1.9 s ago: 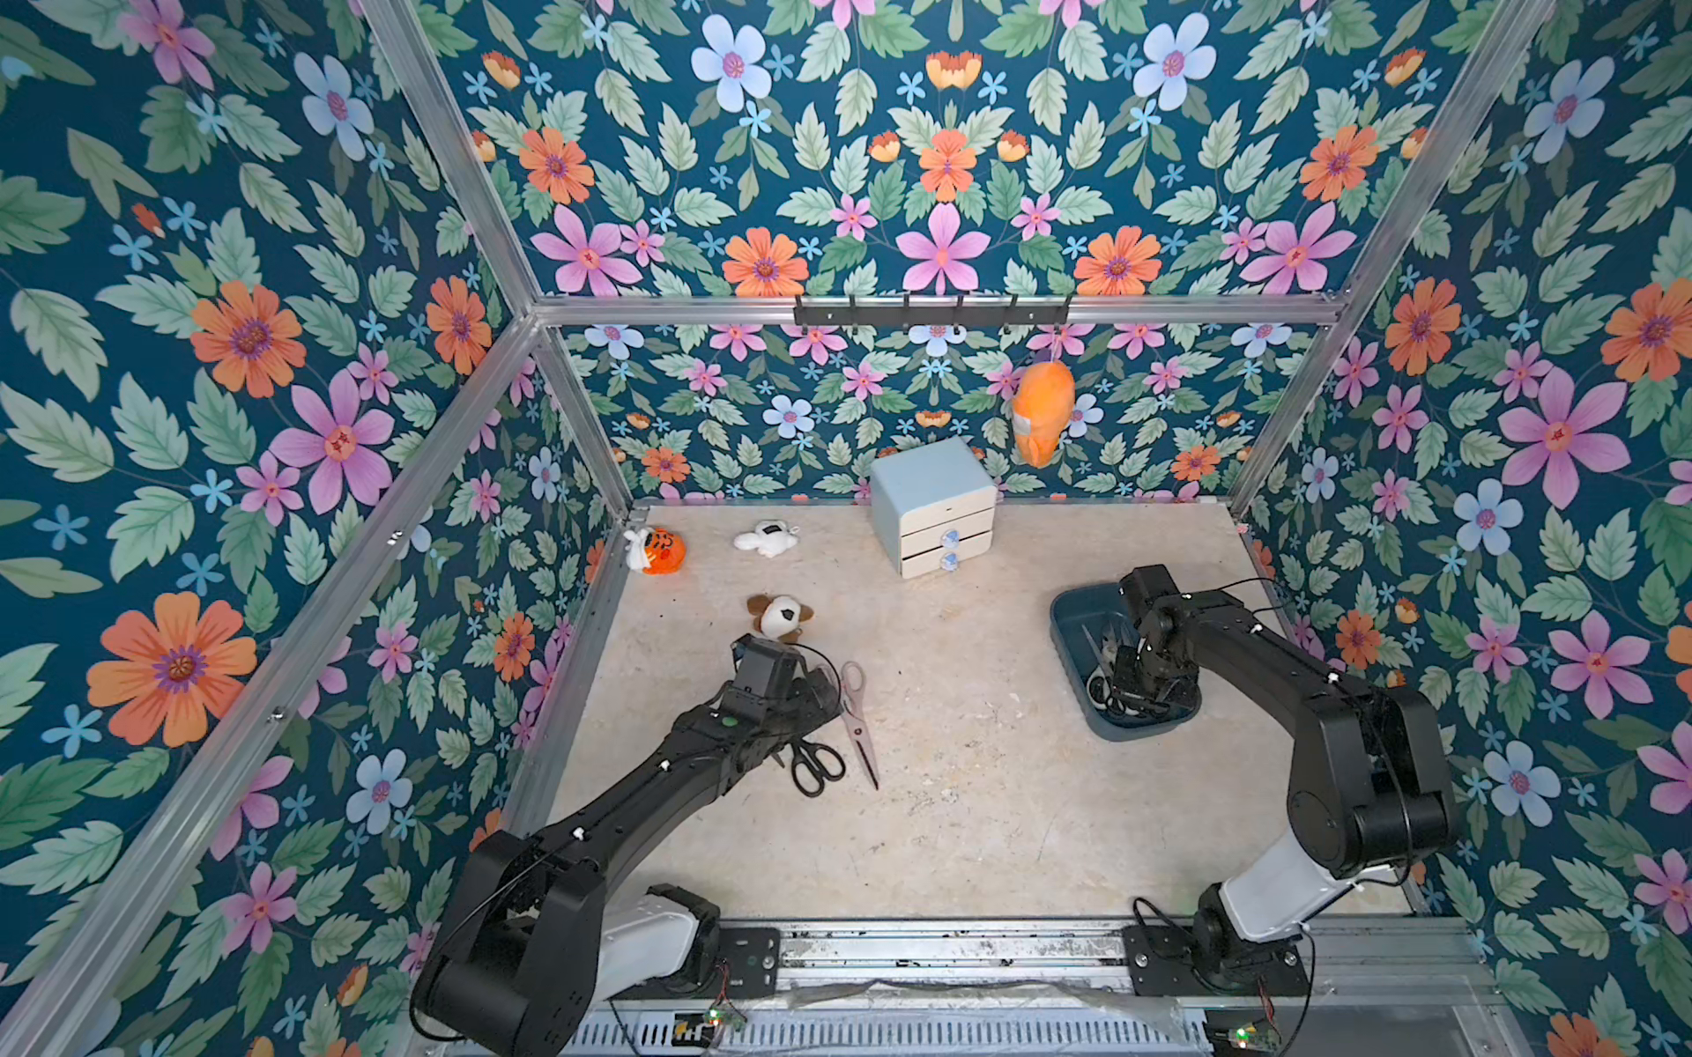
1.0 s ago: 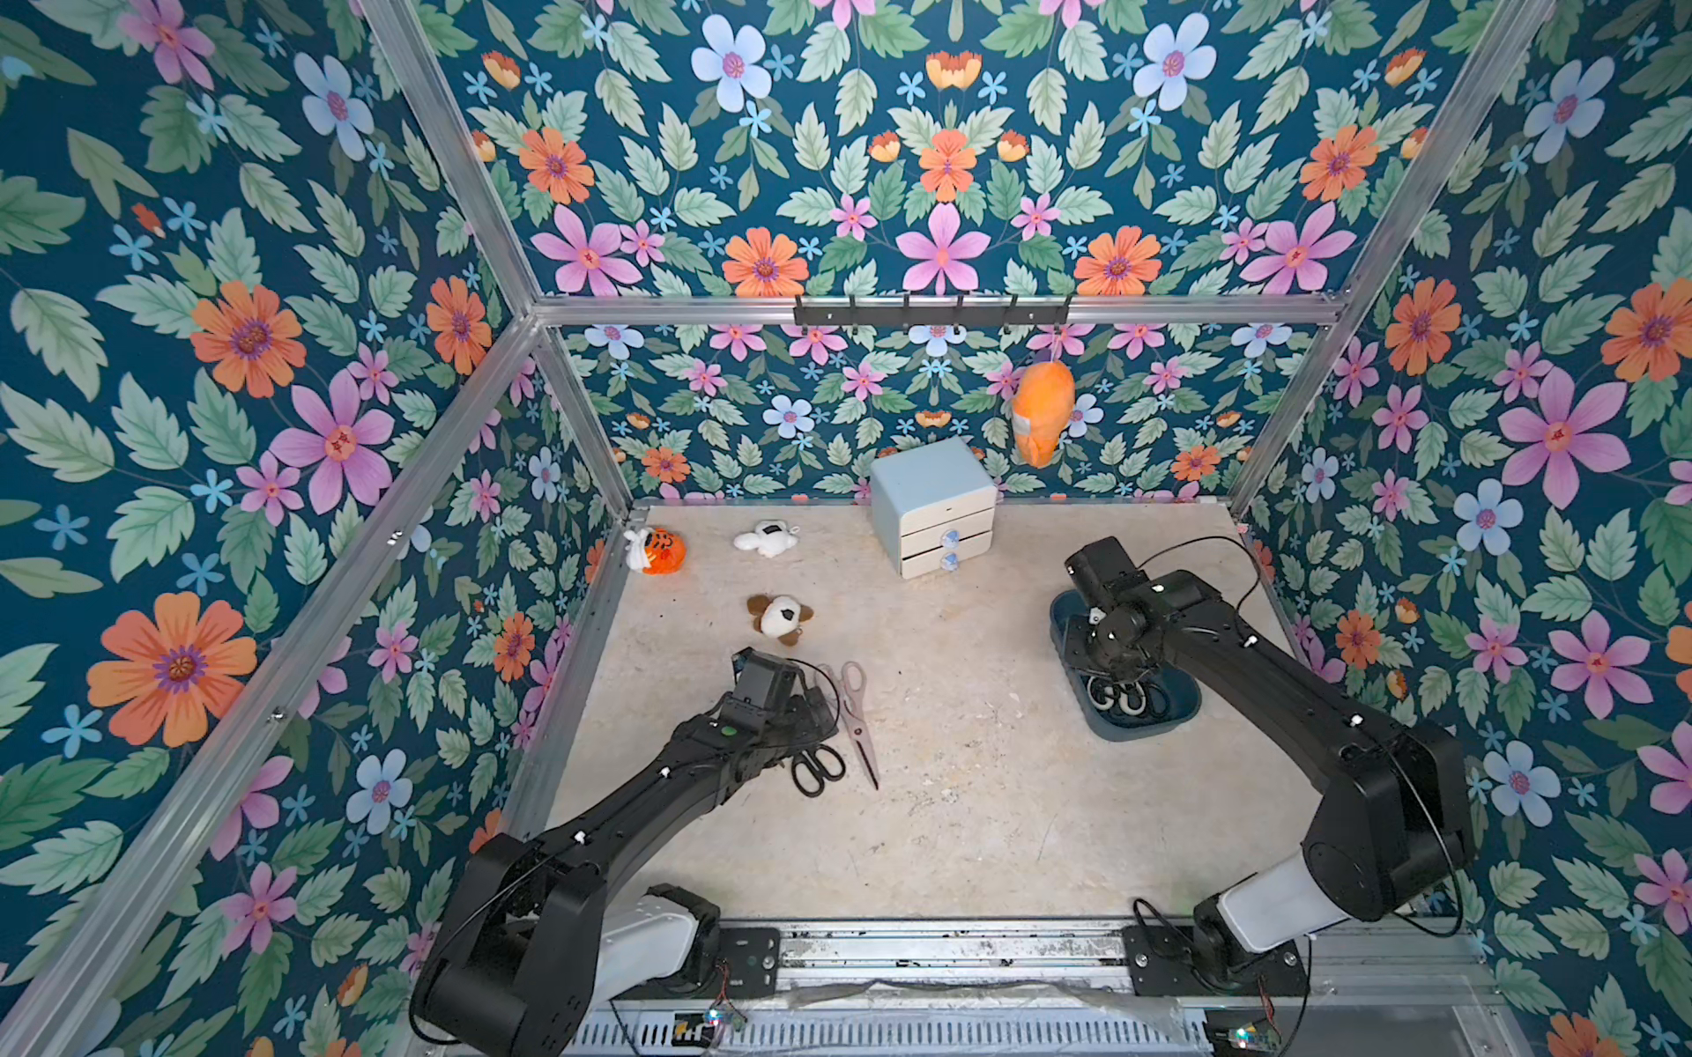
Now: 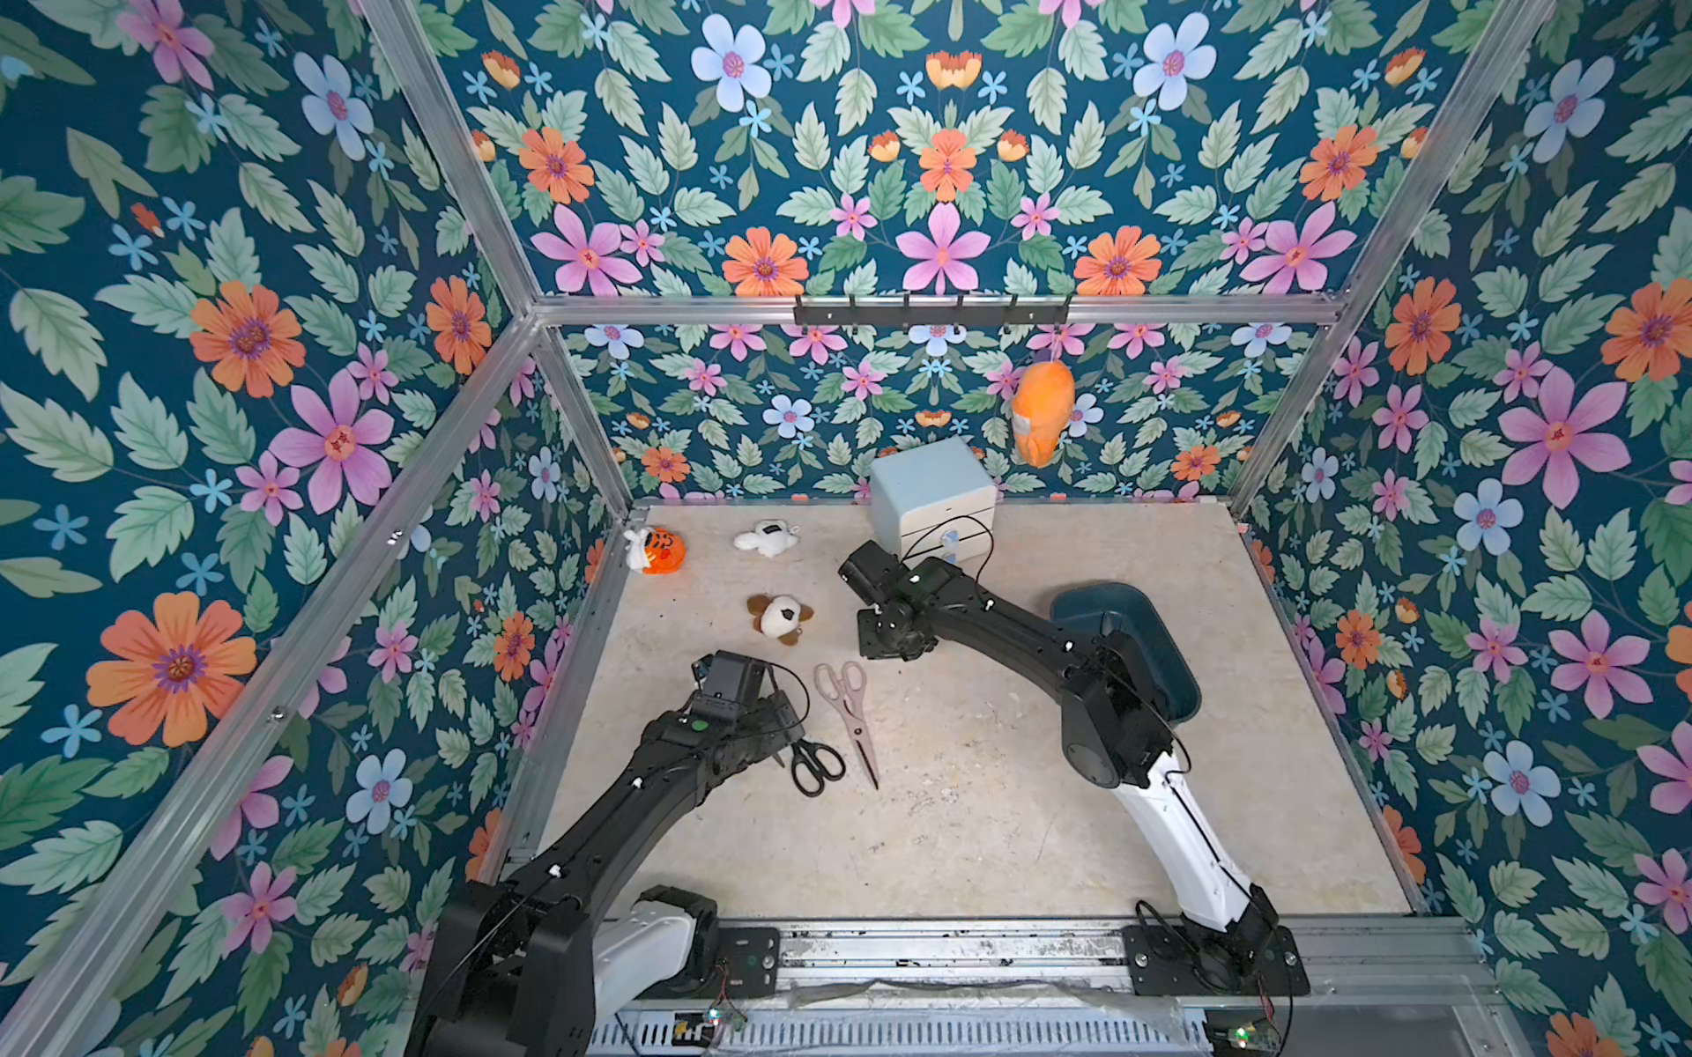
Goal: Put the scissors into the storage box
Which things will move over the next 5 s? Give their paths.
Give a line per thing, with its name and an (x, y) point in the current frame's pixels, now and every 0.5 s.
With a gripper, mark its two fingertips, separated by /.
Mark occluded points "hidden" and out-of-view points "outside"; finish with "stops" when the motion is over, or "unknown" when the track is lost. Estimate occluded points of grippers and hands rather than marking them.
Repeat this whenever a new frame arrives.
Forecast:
pink scissors: (851, 716) (851, 716) (851, 716) (851, 716) (843, 711) (864, 700) (939, 692) (1052, 669) (1104, 649) stops
left gripper: (785, 729)/(764, 743) (761, 719)/(740, 732) (753, 721)/(732, 735) (751, 724)/(730, 737) (751, 724)/(730, 737) (756, 719)/(735, 732) (775, 706)/(753, 719) (801, 695)/(780, 708) stops
right gripper: (867, 647)/(899, 653) (849, 663)/(878, 666) (846, 676)/(870, 676) (846, 679)/(862, 679) (843, 676)/(854, 676) (856, 655)/(867, 655) (933, 645)/(944, 645) (1057, 624)/(1068, 624) (1112, 616)/(1123, 619) stops

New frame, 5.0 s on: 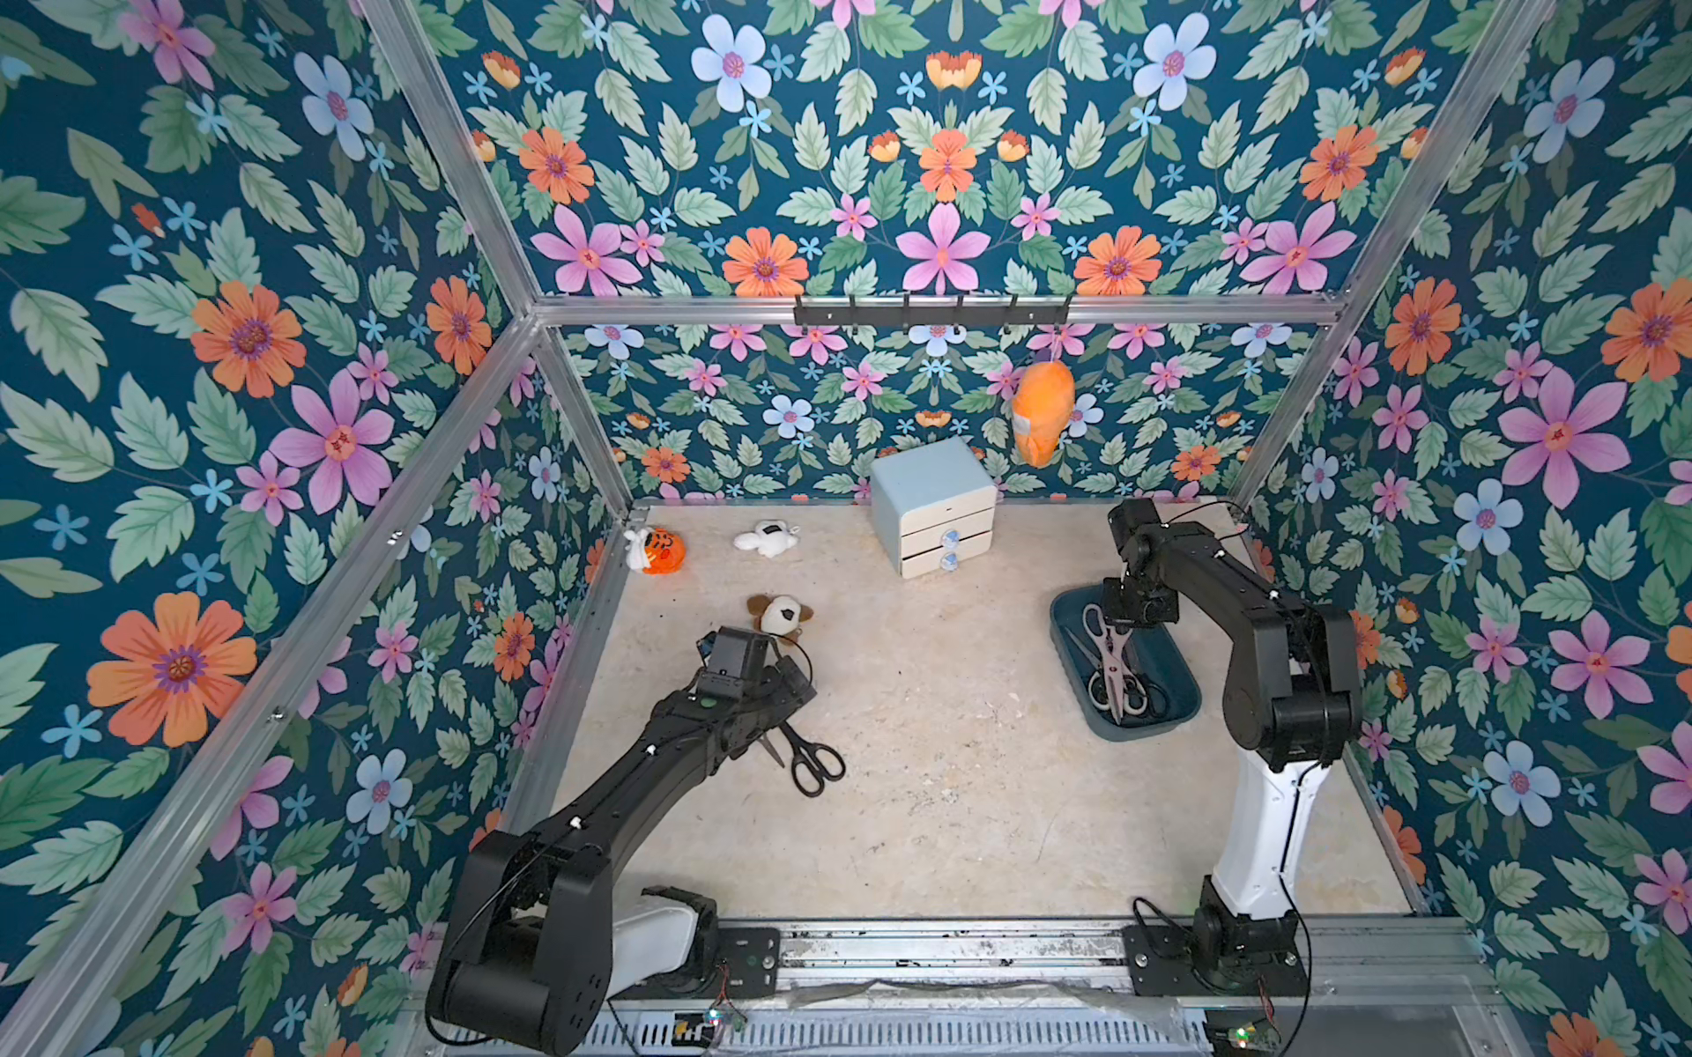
large black scissors: (801, 748) (801, 748) (801, 748) (801, 748) (801, 748) (801, 748) (801, 748) (803, 748) (813, 738) (860, 703) (906, 684)
left gripper: (798, 700)/(777, 713) (793, 710)/(772, 723) (787, 739)/(765, 753) (782, 766)/(750, 785) (802, 757)/(771, 781) (805, 752)/(779, 774) (801, 750)/(784, 765) (799, 750)/(789, 760) (808, 740)/(800, 748) (857, 706)/(849, 713) (901, 684)/(893, 691)
right gripper: (1113, 621)/(1129, 624) (1113, 603)/(1140, 609) (1037, 653)/(1066, 658) (1013, 688)/(1042, 693) (1023, 700)/(1052, 705) (1030, 706)/(1059, 711) (1026, 708)/(1055, 713) (1028, 708)/(1057, 713) (1030, 711)/(1056, 718) (1009, 709)/(1026, 722) (949, 699)/(959, 715)

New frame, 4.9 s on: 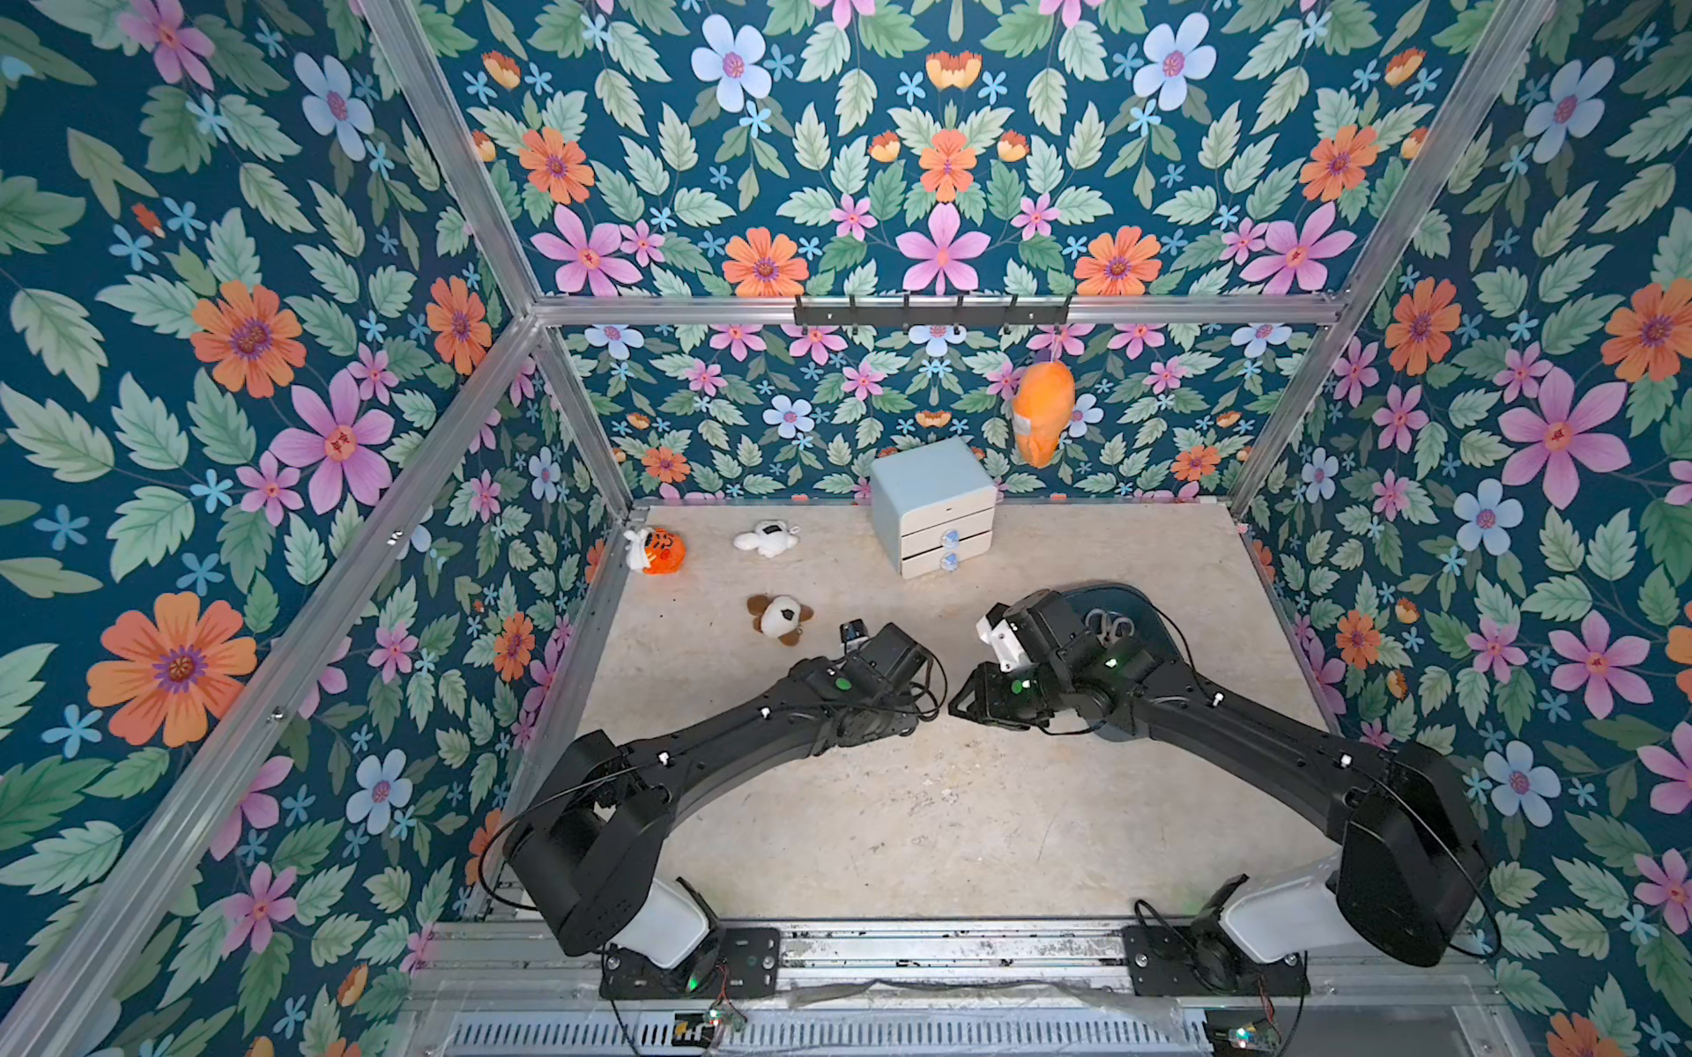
large black scissors: (904, 684) (915, 682) (919, 682) (920, 680) (966, 674) (1104, 674) (1129, 672) (1127, 659) stops
left gripper: (899, 684)/(891, 692) (910, 680)/(902, 688) (914, 679)/(906, 687) (919, 675)/(905, 691) (919, 675)/(898, 701) (900, 692)/(879, 718) (858, 716)/(833, 740) (792, 747)/(763, 766) (749, 747)/(716, 760) (738, 747)/(704, 767) (736, 740)/(701, 768)
right gripper: (952, 700)/(962, 716) (939, 696)/(947, 712) (936, 697)/(940, 707) (936, 698)/(939, 703) (990, 689)/(993, 696) (1128, 683)/(1130, 691) (1155, 675)/(1158, 683) (1151, 661)/(1154, 669) (1146, 654)/(1153, 670) (1139, 655)/(1147, 677) (1135, 659)/(1143, 683)

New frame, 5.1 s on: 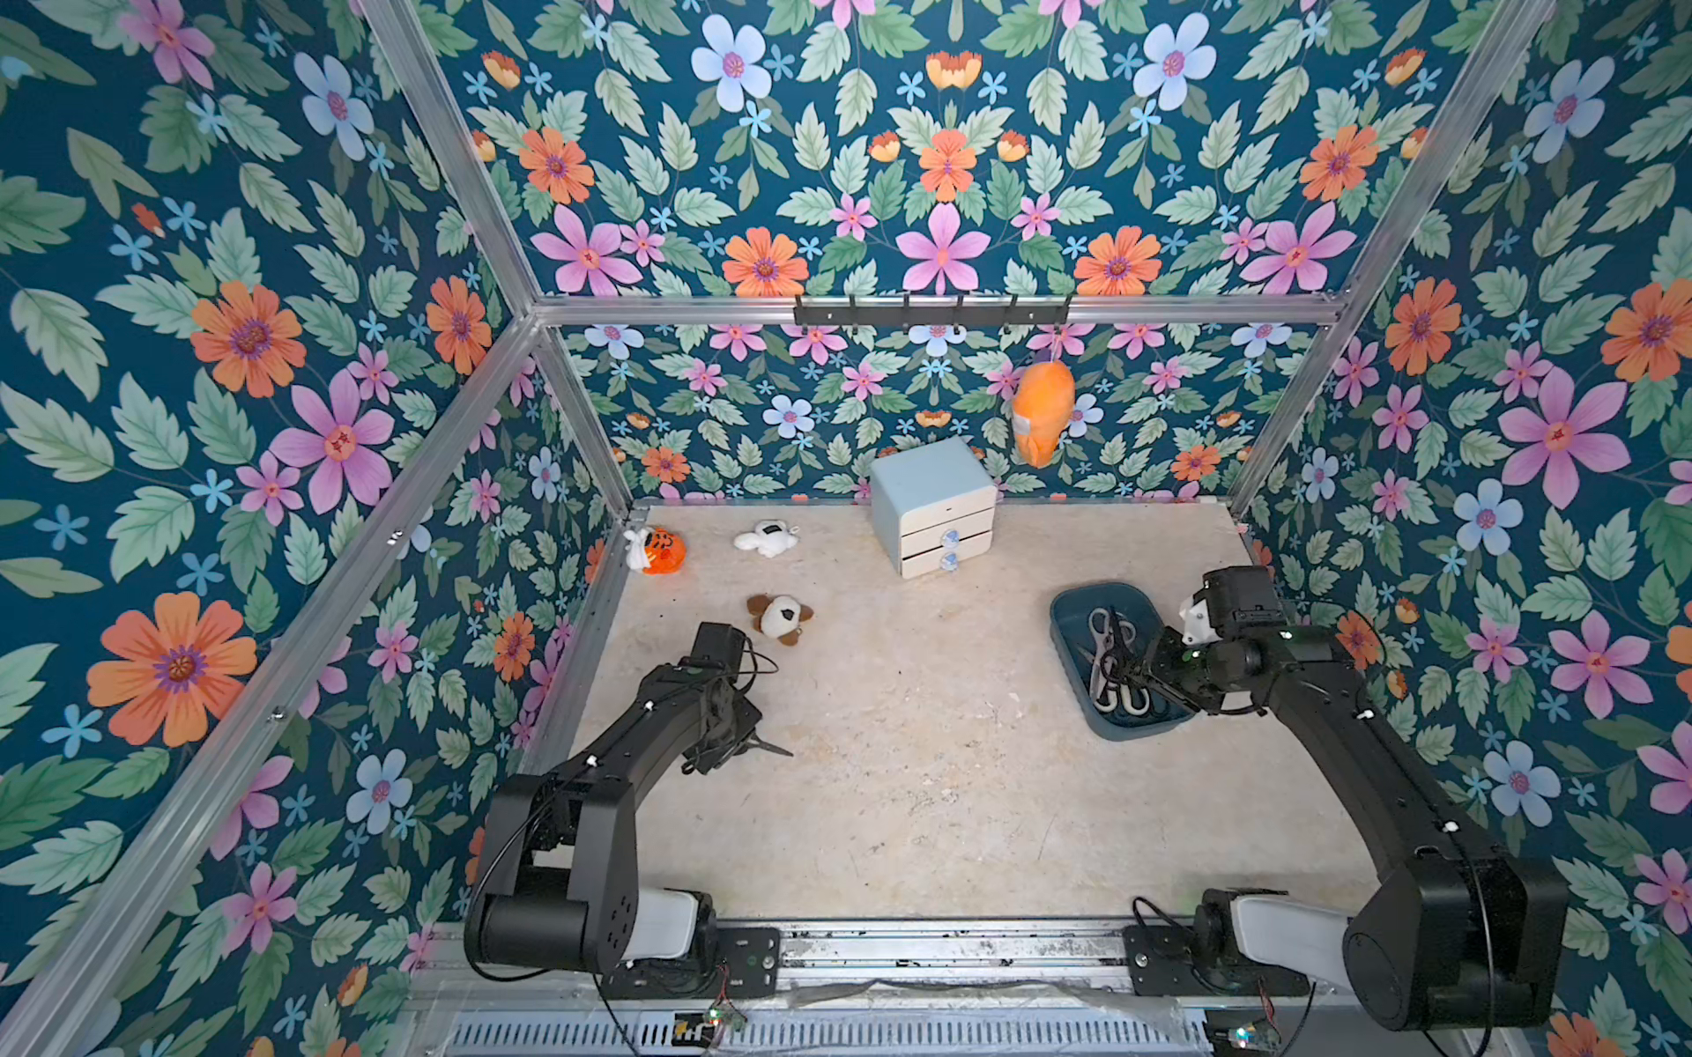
slim black scissors: (740, 740) (740, 740) (740, 740) (741, 745) (754, 737) (817, 688) (915, 679) (954, 691) (960, 692) (1018, 676) (1085, 656)
left gripper: (735, 737)/(701, 766) (729, 737)/(697, 766) (724, 740)/(699, 766) (720, 744)/(707, 758) (736, 726)/(723, 739) (800, 677)/(790, 687) (902, 665)/(894, 675) (941, 673)/(936, 681) (947, 672)/(939, 684) (920, 677)/(907, 695) (890, 685)/(871, 707)
right gripper: (1134, 661)/(1142, 684) (1132, 664)/(1140, 688) (1129, 666)/(1137, 689) (1124, 661)/(1132, 685) (1101, 657)/(1109, 679) (1032, 661)/(1042, 680) (967, 663)/(982, 681) (954, 661)/(965, 679) (952, 665)/(958, 675) (1015, 647)/(1020, 655) (1089, 626)/(1094, 633)

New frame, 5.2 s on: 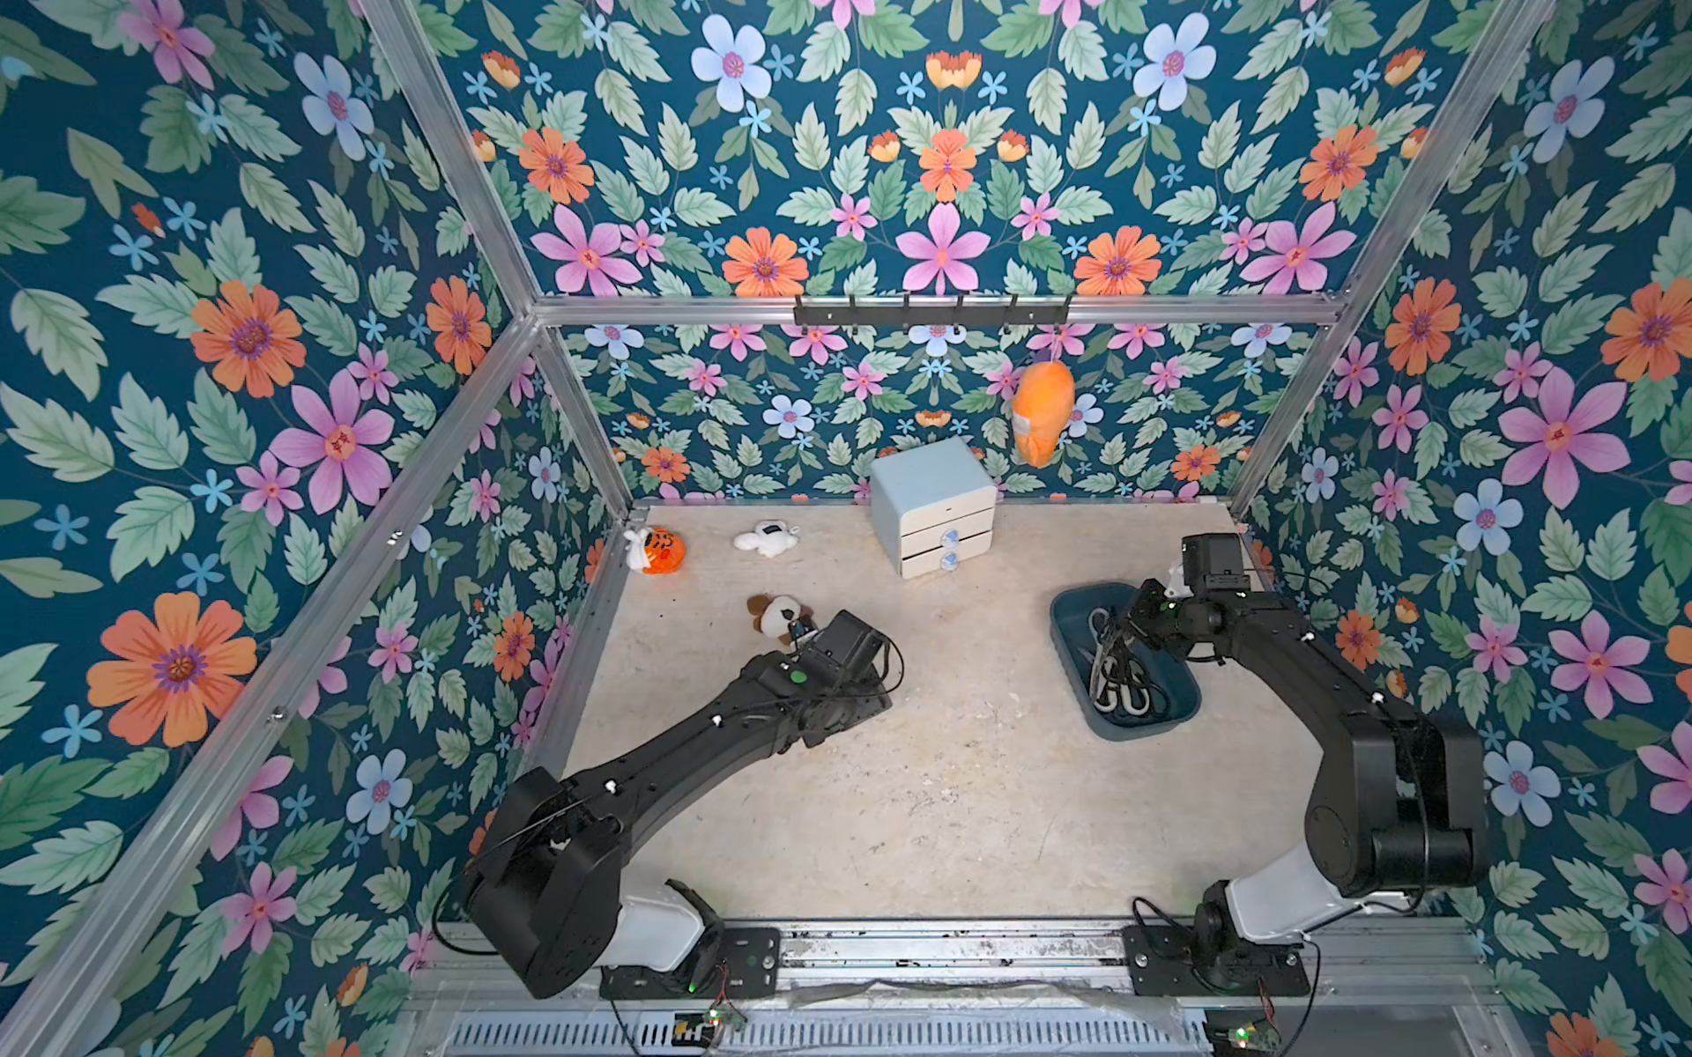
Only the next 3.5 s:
left gripper: (880, 687)/(859, 711) (817, 700)/(781, 716) (745, 713)/(695, 721) (699, 722)/(634, 732) (708, 685)/(632, 695) (724, 645)/(646, 658) (738, 637)/(664, 647) (743, 642)/(669, 653)
right gripper: (1113, 618)/(1118, 626) (1118, 604)/(1126, 618) (1139, 589)/(1153, 613) (1166, 658)/(1200, 675) (1159, 666)/(1220, 677) stops

